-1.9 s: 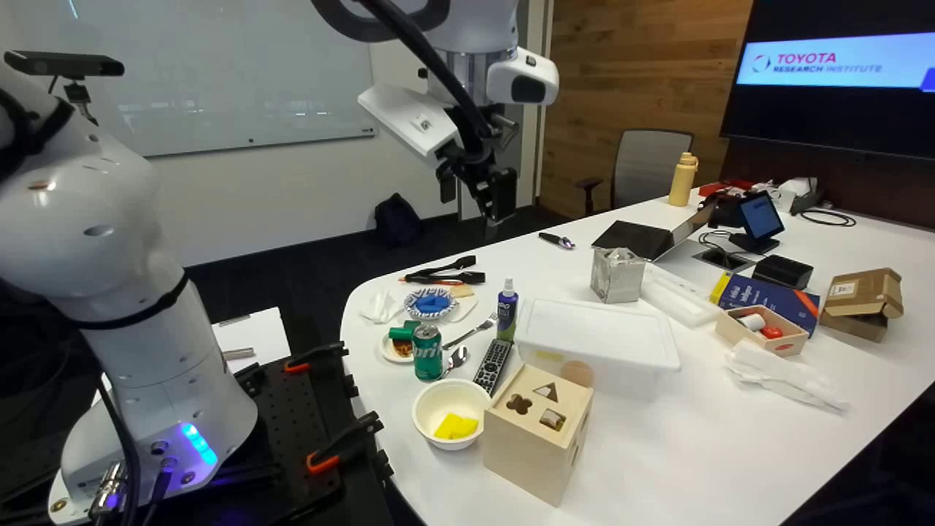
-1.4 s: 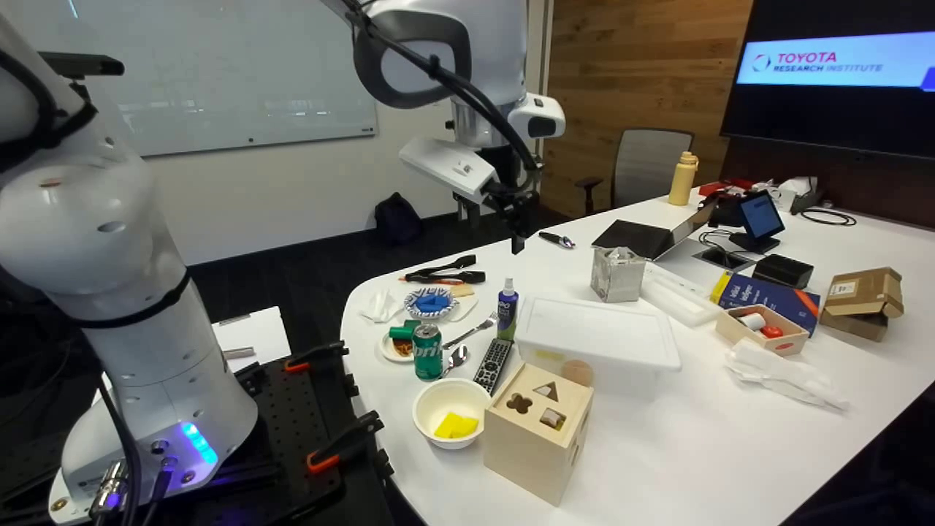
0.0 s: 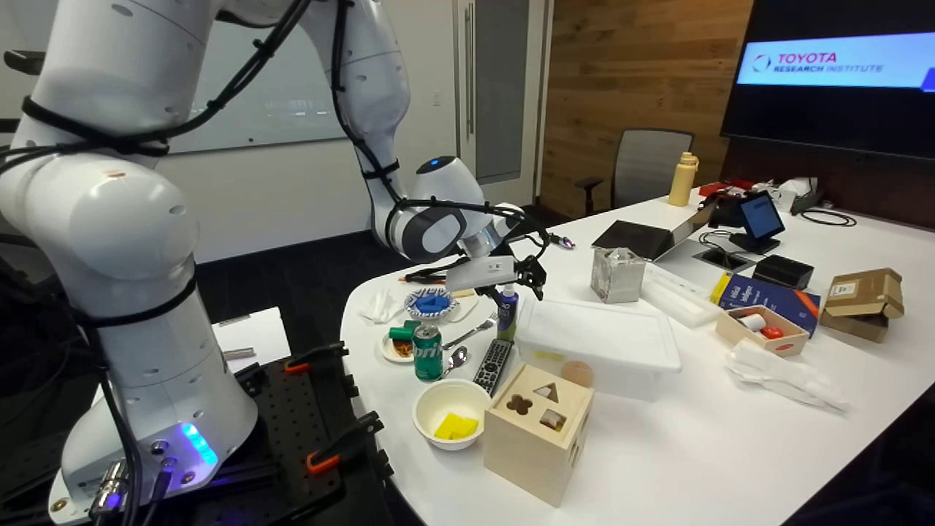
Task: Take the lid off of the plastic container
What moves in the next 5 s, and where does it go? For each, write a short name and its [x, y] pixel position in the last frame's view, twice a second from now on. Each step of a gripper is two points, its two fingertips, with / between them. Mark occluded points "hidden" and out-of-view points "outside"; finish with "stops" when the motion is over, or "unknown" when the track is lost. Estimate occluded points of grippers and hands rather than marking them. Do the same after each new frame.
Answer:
gripper: [540, 296]/[503, 303] [536, 304]/[501, 310] [537, 316]/[502, 321] [541, 324]/[508, 329] [540, 329]/[522, 332] [534, 325]/[522, 325] [524, 330]/[514, 327] [521, 330]/[512, 326] [528, 324]/[504, 318] [544, 313]/[509, 316] [534, 319]/[502, 326]

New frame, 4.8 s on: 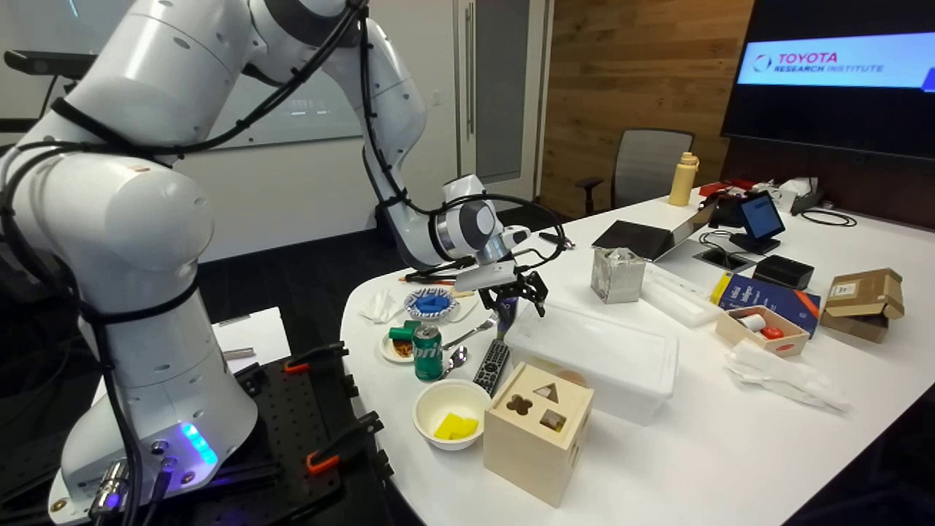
translucent white plastic lid: [595, 348] [595, 348] [598, 350] [599, 351] [594, 352] [587, 350] [580, 349] [573, 349] [565, 351] stops
clear plastic container: [593, 367] [593, 367] [596, 369] [598, 371] [593, 371] [585, 369] [579, 368] [572, 368] [564, 370] stops
round tan block: [571, 383] [571, 383] [574, 385] [576, 387] [571, 386] [562, 382] [555, 380] [548, 381] hidden hidden hidden
gripper: [542, 313]/[508, 319] [535, 325]/[502, 332] [541, 333]/[520, 337] [537, 336]/[525, 338] [530, 338]/[517, 338] [525, 331]/[512, 331] [515, 328]/[503, 326] [507, 331]/[494, 327] [496, 334]/[483, 328] [488, 333]/[475, 325] [499, 331]/[478, 319]

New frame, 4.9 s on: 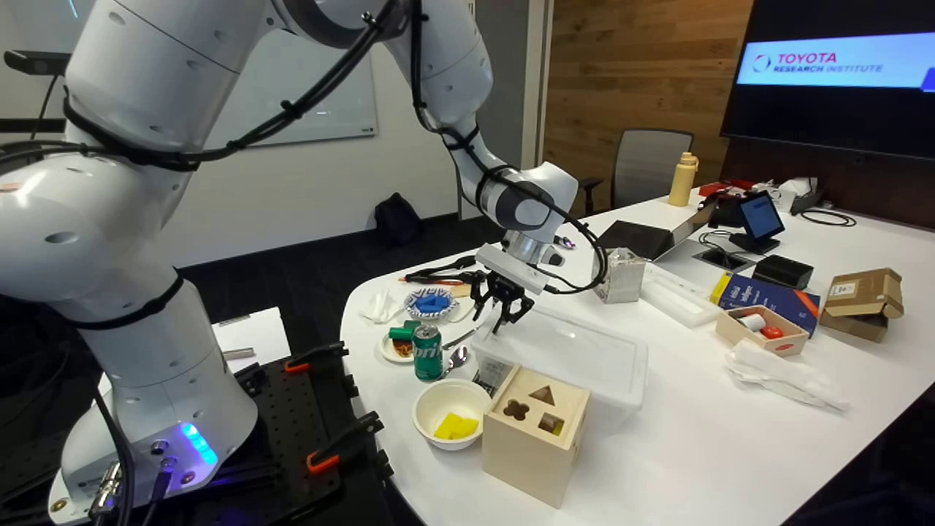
translucent white plastic lid: [561, 352] [567, 353] [571, 355] [571, 355] [571, 355] [573, 356] [577, 357] [581, 358] [584, 360] stops
clear plastic container: [560, 371] [566, 372] [569, 374] [570, 374] [570, 374] [572, 375] [575, 376] [579, 377] stops
round tan block: hidden hidden hidden hidden hidden [576, 409] [579, 411] [586, 414] [594, 417] stops
gripper: [495, 332]/[477, 321] [527, 322]/[491, 312] [531, 321]/[496, 319] [516, 322]/[483, 322] [516, 324]/[484, 326] [517, 330]/[494, 330] [519, 327]/[503, 327] [519, 326]/[504, 326] [518, 329]/[502, 327] [523, 322]/[507, 318] [531, 323]/[505, 315]

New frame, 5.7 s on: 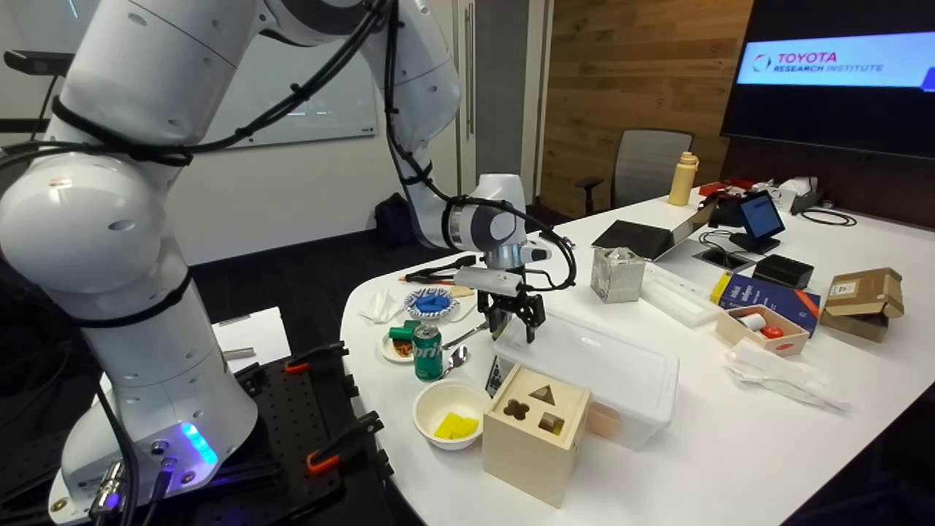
round tan block: [602, 419] [606, 422] [606, 422] [607, 423] [611, 425] [615, 427] [619, 430] [613, 427] stops
gripper: [530, 340]/[495, 331] [535, 326]/[501, 328] [533, 316]/[503, 324] [539, 321]/[511, 332] [536, 339]/[523, 343] [534, 340]/[524, 342] [533, 334]/[521, 334] [524, 326]/[512, 324] [529, 325]/[516, 322] [529, 322]/[517, 320] [533, 315]/[521, 314]

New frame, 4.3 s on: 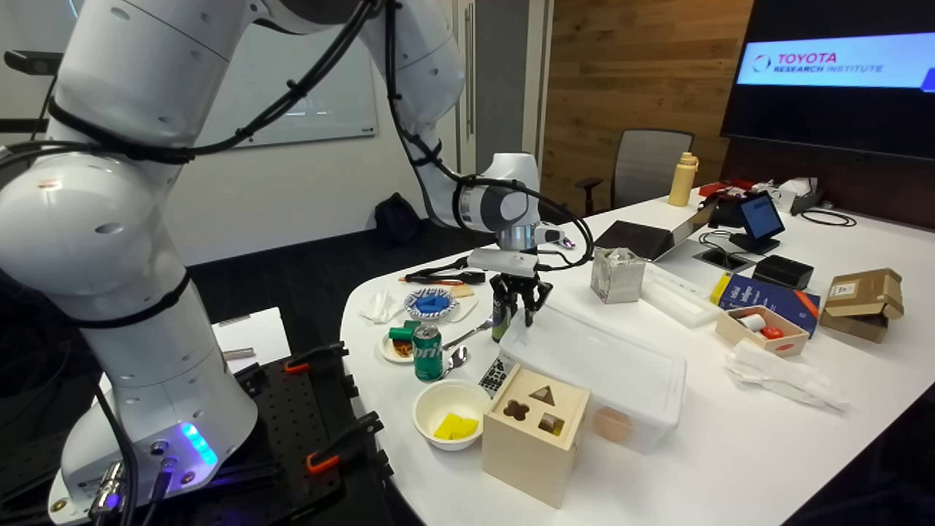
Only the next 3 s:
translucent white plastic lid: [595, 362] [597, 358] [601, 349] [615, 342] [646, 361] [659, 371] [669, 378]
gripper: [529, 323]/[517, 321] [532, 319]/[519, 317] [539, 305]/[527, 305] [554, 284]/[542, 286] [572, 264]/[562, 268] [573, 268]/[564, 273] [570, 284]/[548, 291]

